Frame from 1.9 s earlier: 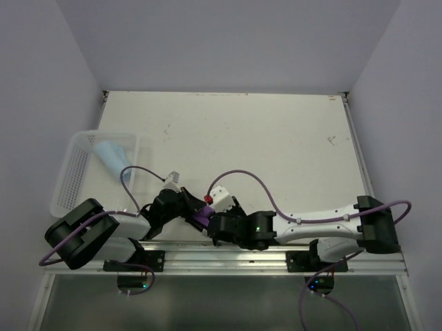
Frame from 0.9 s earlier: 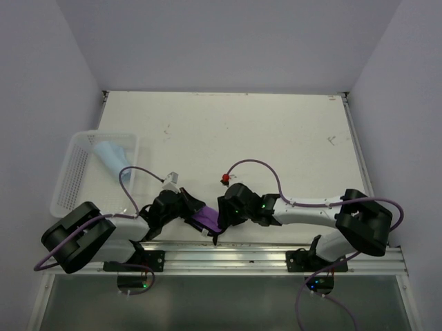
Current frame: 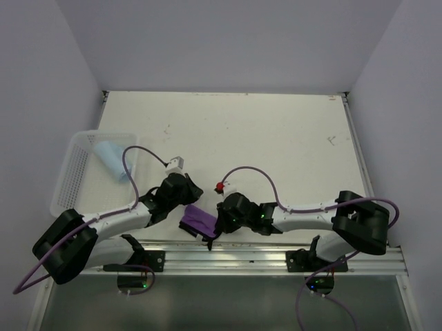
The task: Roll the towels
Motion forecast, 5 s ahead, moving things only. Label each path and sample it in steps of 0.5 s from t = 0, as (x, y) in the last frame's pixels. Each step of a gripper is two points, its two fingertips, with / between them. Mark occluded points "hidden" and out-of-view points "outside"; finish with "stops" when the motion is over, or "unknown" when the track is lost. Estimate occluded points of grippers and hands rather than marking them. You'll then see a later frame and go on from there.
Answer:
purple towel with black trim: (200, 222) (207, 213) (201, 200) (200, 201) (199, 207) (198, 210) (199, 212) (200, 214) hidden hidden (195, 214)
robot's left gripper: (201, 190)/(202, 190) (205, 178)/(206, 178) (202, 172)/(203, 172) (203, 175)/(204, 175) (200, 186)/(201, 186) (198, 199)/(199, 198) stops
robot's right gripper: (217, 225)/(217, 225) (225, 216)/(225, 216) (216, 202)/(216, 202) (213, 208)/(213, 208) (208, 215)/(208, 215) (209, 217)/(209, 217) (208, 218)/(209, 216) (207, 224)/(215, 216) (211, 219)/(222, 210) (210, 211)/(221, 206) (206, 217)/(216, 213)

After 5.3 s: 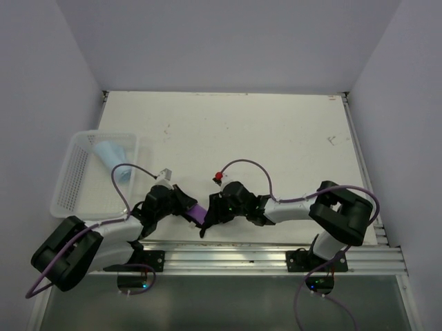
purple towel with black trim: (195, 214) (194, 215) (190, 211) (188, 204) (187, 202) stops
robot's left gripper: (195, 200)/(196, 200) (194, 200)/(195, 200) (190, 194)/(193, 193) (186, 191)/(193, 189) (180, 197)/(194, 193) (181, 207)/(194, 202) (183, 211)/(197, 205) (188, 208)/(197, 204) (189, 207)/(193, 205) (189, 206)/(192, 204) (188, 201)/(191, 200)
robot's right gripper: (205, 220)/(212, 217) (207, 220)/(207, 220) (206, 220)/(207, 220) (207, 217)/(207, 217) (208, 217)/(208, 216) (207, 216)/(207, 216) (204, 216)/(204, 216) (203, 217)/(203, 216) (202, 217)/(202, 216) (200, 214)/(211, 208) (212, 212)/(224, 207)

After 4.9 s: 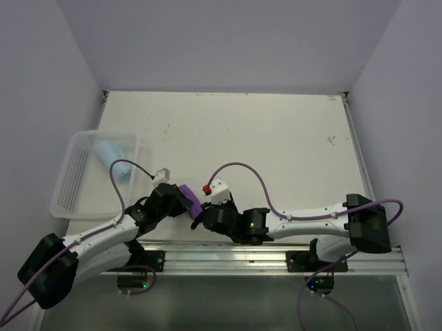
purple towel with black trim: (189, 202) (189, 194) (162, 163) (117, 157) (106, 179) (108, 186) (109, 187) (109, 186) (109, 185) (106, 184) (103, 183)
robot's left gripper: (188, 203)/(191, 202) (186, 194)/(189, 193) (162, 155)/(164, 153) (101, 155)/(104, 152) (97, 185)/(99, 182) (99, 185)/(102, 183) (102, 187)/(105, 185) (97, 189)/(105, 182) (91, 188)/(104, 177) (84, 181)/(101, 164) (109, 127)/(134, 118)
robot's right gripper: (209, 214)/(221, 208) (214, 211)/(226, 205) (222, 203)/(234, 198) (230, 199)/(242, 194) (236, 193)/(248, 189) (238, 191)/(250, 188) (236, 195)/(248, 191) (238, 197)/(250, 194) (240, 197)/(251, 193) (239, 195)/(253, 191) (253, 161)/(277, 162)

